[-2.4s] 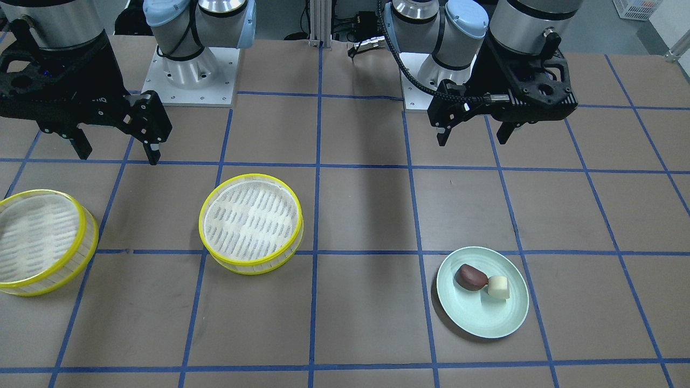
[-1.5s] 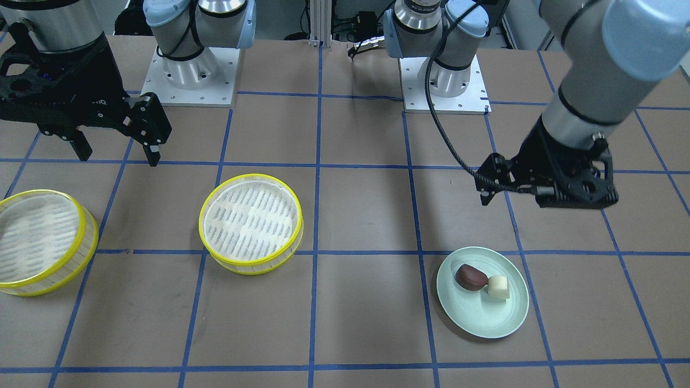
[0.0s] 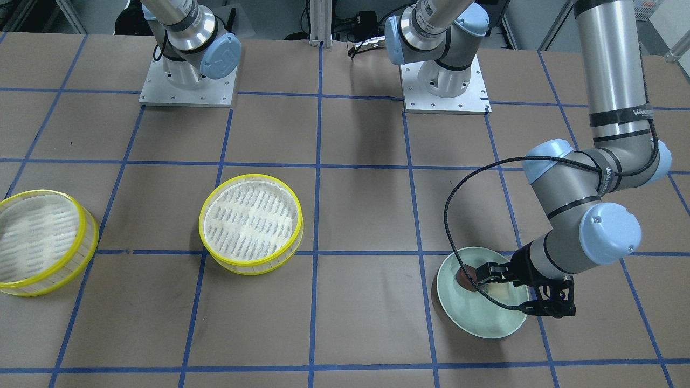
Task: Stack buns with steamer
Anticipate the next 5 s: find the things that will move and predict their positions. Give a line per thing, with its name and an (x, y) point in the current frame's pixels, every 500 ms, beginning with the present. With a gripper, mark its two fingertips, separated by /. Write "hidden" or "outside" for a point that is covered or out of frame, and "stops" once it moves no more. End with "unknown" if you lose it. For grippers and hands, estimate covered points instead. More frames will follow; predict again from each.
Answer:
white bun: (498, 287) (497, 287) (450, 269) (372, 241) (295, 213) (236, 206) hidden hidden hidden hidden hidden
yellow-rimmed steamer tray: (39, 241) (39, 241) (39, 238) (40, 233) (41, 228) (65, 216) (124, 211) (195, 210) (233, 210) (240, 212) (247, 214)
robot's left gripper: (512, 283)/(478, 282) (496, 282)/(488, 282) (488, 281)/(485, 281) (391, 254)/(389, 254) (289, 204)/(287, 204) (274, 195)/(257, 194) (313, 200)/(269, 198) (408, 208)/(361, 205) (494, 232)/(449, 227) (507, 272)/(465, 267) (507, 286)/(465, 280)
robot's right gripper: outside outside outside outside outside outside (52, 224)/(47, 225) (139, 215)/(135, 215) (191, 207)/(187, 208) (197, 212)/(193, 212) (195, 220)/(191, 220)

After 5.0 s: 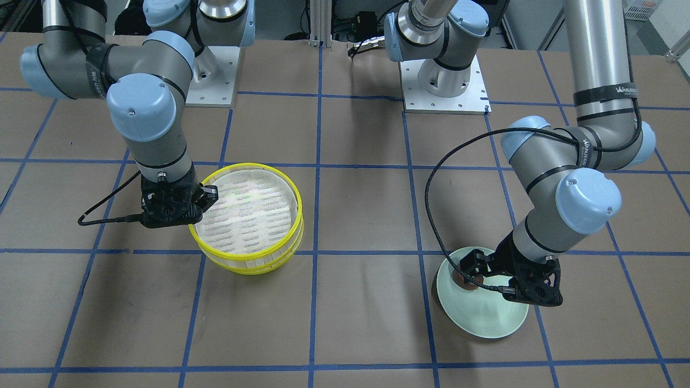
brown bun: (468, 277) (471, 278) (471, 280) (473, 281) (469, 279) (427, 253) (385, 226) (337, 202) (279, 181) (283, 206) (282, 209)
robot's left gripper: (507, 286)/(466, 280) (499, 282)/(460, 279) (491, 281)/(455, 281) (480, 280)/(456, 280) (475, 282)/(469, 282) (481, 272)/(475, 271) (418, 236)/(412, 236) (339, 199)/(333, 200) (283, 181)/(277, 180) (277, 186)/(262, 184) (307, 187)/(262, 183)
robot's right gripper: (195, 220)/(191, 220) (191, 219)/(187, 219) (194, 217)/(190, 217) (195, 215)/(192, 215) (197, 214)/(191, 215) (207, 205)/(164, 211) (191, 125)/(130, 129) (185, 98)/(122, 99) (185, 102)/(123, 103) stops

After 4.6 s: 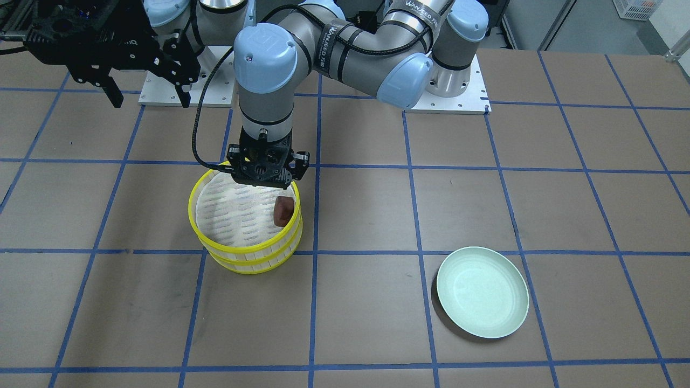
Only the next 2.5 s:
robot's left gripper: (281, 186)/(258, 184) (315, 189)/(269, 185) (416, 174)/(365, 169) (475, 139)/(419, 136) (482, 136)/(425, 134) (474, 127)/(417, 122)

